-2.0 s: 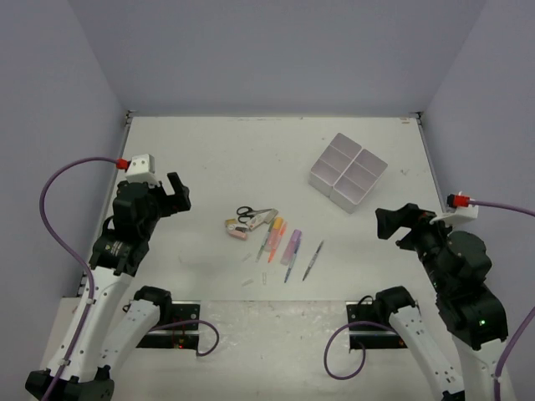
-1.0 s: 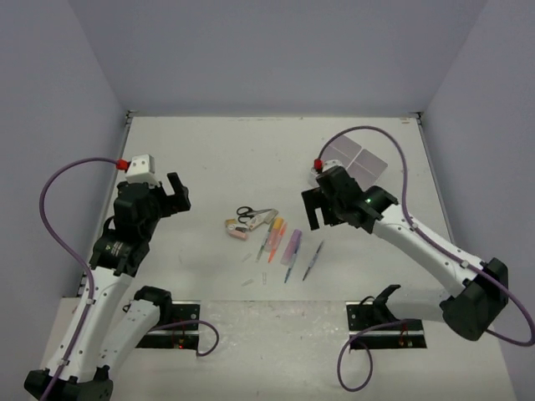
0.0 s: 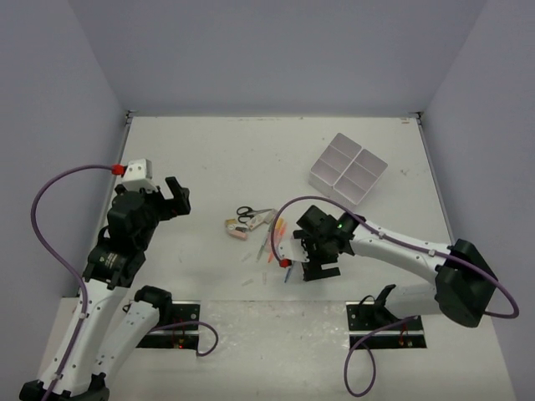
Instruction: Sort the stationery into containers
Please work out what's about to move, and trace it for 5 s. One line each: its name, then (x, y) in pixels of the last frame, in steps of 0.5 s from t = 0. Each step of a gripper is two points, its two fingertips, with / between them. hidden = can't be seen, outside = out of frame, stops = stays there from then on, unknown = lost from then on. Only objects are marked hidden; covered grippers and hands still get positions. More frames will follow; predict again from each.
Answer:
dark purple pen: (313, 260) (313, 260) (313, 260) hidden hidden hidden (329, 211) (338, 215) stops
robot's left gripper: (155, 194)/(187, 190) (154, 194)/(186, 190) (155, 194)/(187, 190) (154, 194)/(186, 190) (153, 195)/(186, 191) (151, 202)/(182, 193) (192, 219)/(220, 208) (232, 237)/(262, 247) (230, 232)/(259, 242) (210, 228)/(242, 222) (214, 243)/(243, 230)
robot's right gripper: (324, 272)/(316, 244) (324, 272)/(315, 251) (318, 265)/(313, 254) (319, 265)/(317, 261) (322, 267)/(322, 266) (312, 228)/(312, 227) (323, 214)/(324, 213) (336, 214)/(337, 213) stops

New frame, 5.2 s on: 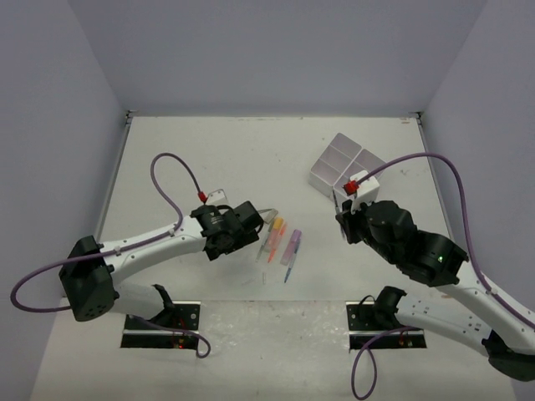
dark purple pen: (339, 215) (339, 215) (339, 215) (339, 215) (339, 215) (338, 217) (334, 224) (330, 232) (305, 252) (281, 272) (275, 280)
clear pen cap: (264, 278) (264, 278) (264, 278) (264, 278) hidden hidden hidden hidden hidden hidden (256, 228)
robot's left gripper: (220, 250)/(248, 238) (239, 250)/(269, 250) (255, 263)/(272, 266) (261, 270)/(273, 271) (259, 273)/(270, 274) (260, 276)/(268, 277) (266, 277)/(268, 277) (261, 227)/(262, 228) (230, 202)/(231, 203) (249, 225)/(249, 226) (257, 229)/(257, 229)
robot's right gripper: (338, 214)/(339, 214) (337, 215)/(338, 215) (339, 214)/(340, 214) (339, 214)/(340, 214) (339, 214)/(340, 214) (339, 214)/(339, 214) (338, 214)/(339, 214) (339, 220)/(339, 219) (301, 260)/(301, 259) (277, 277)/(277, 277) (274, 286)/(274, 286)

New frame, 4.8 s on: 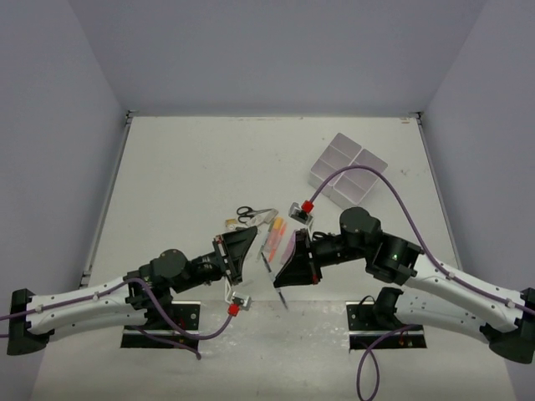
dark purple pen: (274, 280) (275, 280) (275, 273) (273, 271) (273, 268) stops
robot's right gripper: (274, 282)/(274, 281) (275, 280)/(275, 279) (273, 275)/(273, 275) (272, 271)/(273, 271) (272, 268)/(273, 268) stops

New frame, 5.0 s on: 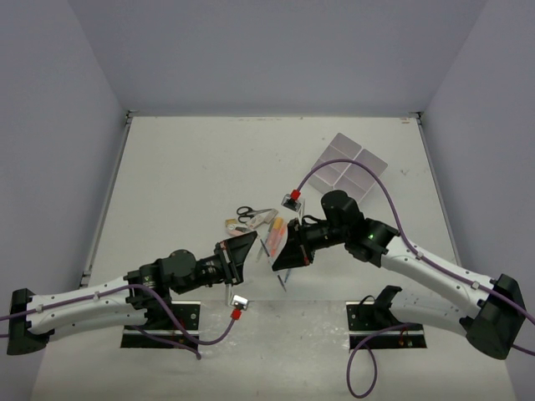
dark purple pen: (273, 265) (273, 266) (273, 266) (273, 266) (274, 266) (274, 266) (275, 267) (277, 268) (276, 263) (272, 257) (270, 251)
clear pen cap: (257, 234) (257, 233) (257, 234) (258, 234) (259, 236) (259, 238) (260, 239) (263, 242) (264, 243) (263, 239) (262, 233)
robot's left gripper: (257, 235)/(257, 235) (257, 234)/(257, 234) (257, 234)/(257, 234) (258, 235)/(258, 235) (258, 235)/(258, 235) (258, 236)/(258, 236) (261, 242)/(260, 242) (263, 243)/(263, 244) (264, 246)/(264, 246) (268, 246)/(264, 248) (270, 232)/(263, 246)
robot's right gripper: (273, 267)/(273, 266) (273, 267)/(273, 266) (273, 267)/(273, 267) (273, 267)/(273, 267) (273, 267)/(273, 266) (272, 265)/(273, 265) (275, 268)/(276, 268) (277, 269)/(278, 269) (276, 266)/(276, 265) (270, 259)/(270, 258) (269, 251)/(269, 251)

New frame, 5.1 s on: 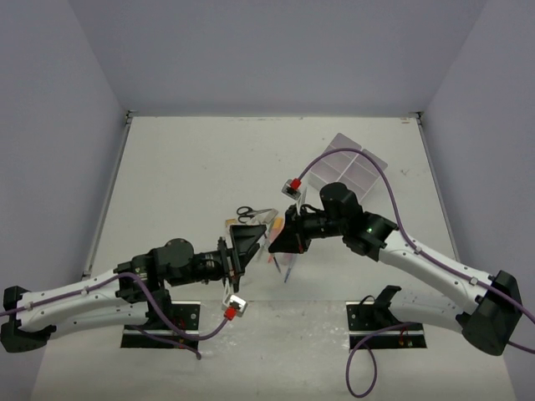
dark purple pen: (271, 249) (288, 227) (302, 228) (303, 231) (300, 228) (297, 226) (296, 224) (295, 223) stops
clear pen cap: (263, 231) (285, 203) (302, 206) (303, 211) (300, 206) (297, 203) (296, 202) (294, 199) stops
robot's left gripper: (267, 229)/(261, 246) (241, 154)/(268, 192) (274, 144)/(299, 167) (288, 188)/(288, 217) (299, 195)/(300, 222) (306, 208)/(306, 215) (308, 212)/(308, 214) (305, 210)/(305, 211) (304, 189)/(307, 215) (302, 175)/(307, 191) (306, 194)/(306, 194)
robot's right gripper: (270, 248)/(270, 247) (286, 228)/(286, 227) (300, 229)/(301, 228) (302, 234)/(302, 233) (299, 230)/(300, 229) (296, 227)/(296, 226) (296, 224)/(296, 223) (283, 230)/(284, 224) stops

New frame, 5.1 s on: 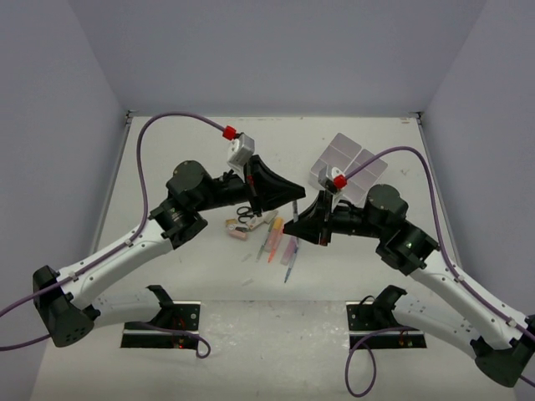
clear pen cap: (294, 196) (287, 190) (284, 196) (282, 200) (288, 197) (289, 197) (289, 197) (286, 195) (285, 193) stops
robot's left gripper: (305, 193)/(305, 194) (297, 187)/(297, 188) (293, 192)/(293, 192) (291, 197)/(291, 197) (289, 189)/(297, 210) (295, 194)/(299, 205) (300, 200)/(301, 200) (295, 196)/(296, 197) (295, 196)/(295, 197) (295, 193)/(295, 194) (288, 176)/(300, 198)
robot's right gripper: (284, 227)/(284, 225) (277, 217)/(278, 215) (279, 214)/(280, 212) (279, 218)/(279, 216) (284, 213)/(284, 210) (284, 213)/(284, 210) (285, 213)/(285, 211) (285, 217)/(285, 211) (285, 217)/(285, 216) stops

